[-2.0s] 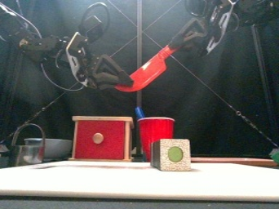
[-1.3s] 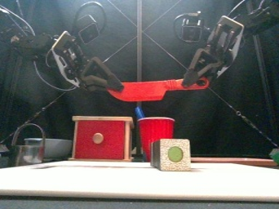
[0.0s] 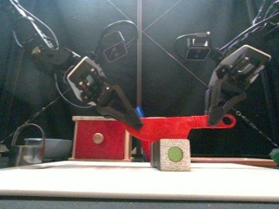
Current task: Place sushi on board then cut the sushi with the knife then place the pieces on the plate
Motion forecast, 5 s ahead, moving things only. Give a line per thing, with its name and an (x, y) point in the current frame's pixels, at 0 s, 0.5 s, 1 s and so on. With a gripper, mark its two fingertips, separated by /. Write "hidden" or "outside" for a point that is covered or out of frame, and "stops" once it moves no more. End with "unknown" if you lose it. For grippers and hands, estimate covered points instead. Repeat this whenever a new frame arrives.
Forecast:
red plastic knife: (174, 127) (174, 127) (174, 128) (175, 135) (175, 152) (170, 150) (169, 131) (173, 120) (177, 124) (178, 124) (179, 125)
robot's left gripper: (134, 112)/(133, 111) (133, 109)/(132, 108) (133, 109)/(131, 107) (133, 111)/(132, 110) (131, 139)/(129, 138) (128, 140)/(126, 140) (130, 113)/(129, 111) (130, 105)/(128, 103) (135, 111)/(133, 110) (134, 110)/(132, 108) (135, 102)/(134, 100)
robot's right gripper: (208, 114)/(207, 115) (208, 113)/(208, 113) (208, 113)/(207, 114) (208, 117)/(207, 118) (211, 137)/(210, 138) (199, 140)/(198, 140) (198, 108)/(197, 108) (208, 104)/(207, 105) (214, 112)/(213, 113) stops

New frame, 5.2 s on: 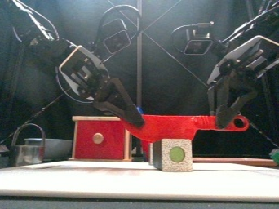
red plastic knife: (180, 127) (180, 149) (180, 123) (183, 120) (183, 123) (184, 124) (184, 123) (184, 124) (185, 122) (185, 109) (185, 97)
robot's left gripper: (135, 110)/(133, 108) (132, 135)/(130, 135) (138, 98)/(137, 96) (134, 98)/(132, 95) (134, 105)/(131, 103) (135, 92)/(133, 89) (134, 105)/(131, 103) (133, 99)/(131, 97) (132, 112)/(130, 111) (134, 125)/(131, 124) (145, 72)/(141, 64)
robot's right gripper: (215, 116)/(214, 116) (217, 134)/(215, 135) (212, 114)/(211, 115) (219, 110)/(217, 111) (217, 112)/(216, 113) (220, 109)/(219, 110) (221, 112)/(220, 113) (219, 111)/(218, 112) (224, 118)/(223, 119) (230, 138)/(228, 139) (225, 99)/(224, 100)

